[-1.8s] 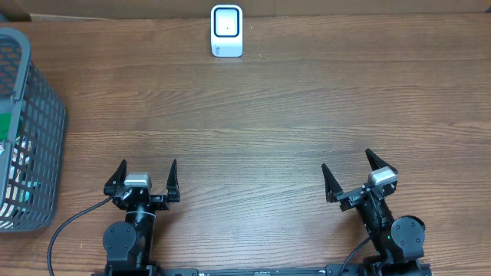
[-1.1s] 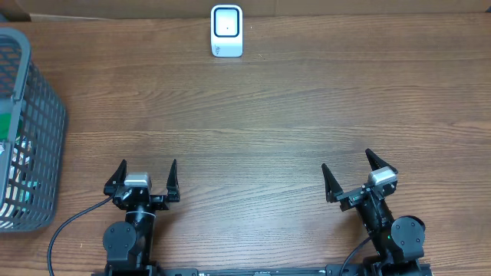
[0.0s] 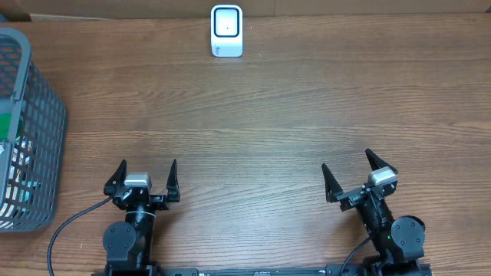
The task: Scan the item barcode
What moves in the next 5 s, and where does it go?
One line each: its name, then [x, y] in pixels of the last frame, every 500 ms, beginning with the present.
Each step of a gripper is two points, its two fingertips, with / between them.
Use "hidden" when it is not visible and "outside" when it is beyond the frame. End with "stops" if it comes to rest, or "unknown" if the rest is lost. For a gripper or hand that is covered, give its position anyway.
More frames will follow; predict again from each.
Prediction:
robot's left gripper: [128, 161]/[170, 162] [128, 161]/[170, 162] [128, 161]/[170, 162] [128, 161]/[170, 162] [128, 161]/[170, 162] [127, 161]/[170, 163] [128, 159]/[170, 162] [130, 156]/[173, 161] [123, 144]/[169, 150] [120, 117]/[169, 126] [107, 86]/[161, 91]

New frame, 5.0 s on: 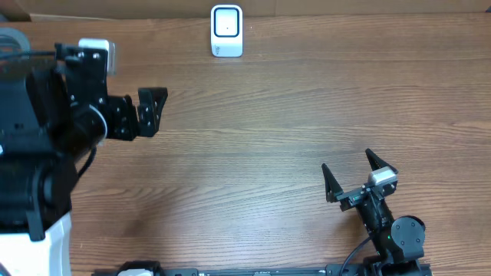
robot's left gripper: [107, 86]/[161, 91] [87, 66]/[137, 58] outside outside outside outside/[22, 145] outside/[15, 164] outside/[22, 160] outside/[29, 153] outside/[22, 168] outside/[25, 162]

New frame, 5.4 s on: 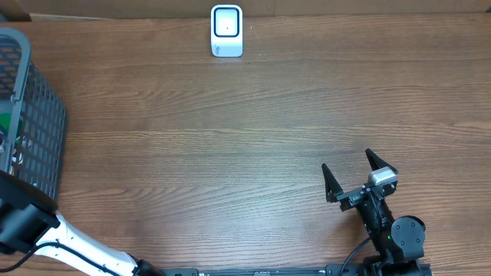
small jar with green lid: [5, 130] [5, 130] hidden hidden hidden hidden [70, 15] [157, 62] [189, 100] [204, 123] [208, 125]
robot's left gripper: outside/[4, 142] outside/[18, 102] outside/[21, 112] [2, 130]/[20, 122] outside/[6, 112] outside [41, 15]/[63, 5] [145, 48]/[165, 46] [180, 101]/[197, 100] [196, 115]/[213, 116] [191, 119]/[224, 122]

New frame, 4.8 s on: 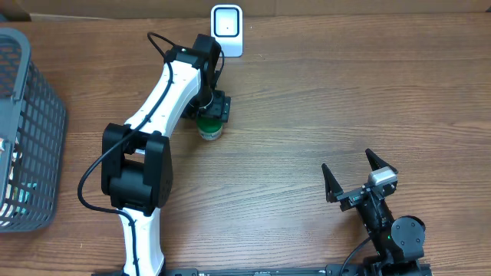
robot's left gripper: [193, 117]/[222, 120] [186, 95]/[223, 99] [167, 58]/[214, 62] [167, 65]/[213, 69] [167, 69]/[213, 73] [167, 71]/[213, 75] [161, 76]/[208, 79] outside/[48, 43] outside outside outside/[12, 151]

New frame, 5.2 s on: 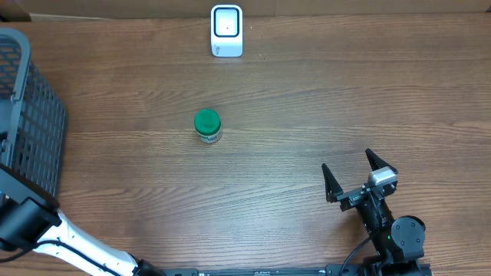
white and brown snack pouch: hidden hidden hidden hidden [5, 158] [5, 156] [5, 154] [5, 153] [5, 153] hidden [40, 63]
robot's left gripper: outside/[24, 157] outside/[6, 165] outside outside outside outside/[2, 148] outside/[17, 148] outside/[14, 152] [1, 160]/[12, 155] outside [38, 46]/[48, 41]

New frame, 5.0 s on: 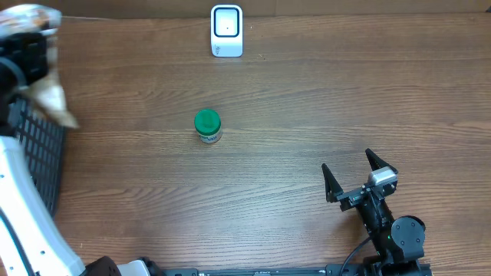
white and brown snack pouch: [40, 63] [188, 72] [259, 109] [257, 135] [257, 144] stops
robot's left gripper: [38, 46]/[48, 41] [206, 50]/[215, 49] [267, 100]/[276, 101] [259, 126]/[267, 125] [250, 130]/[283, 122] [256, 78]/[293, 74] [125, 49]/[166, 31] outside outside outside outside/[7, 186]

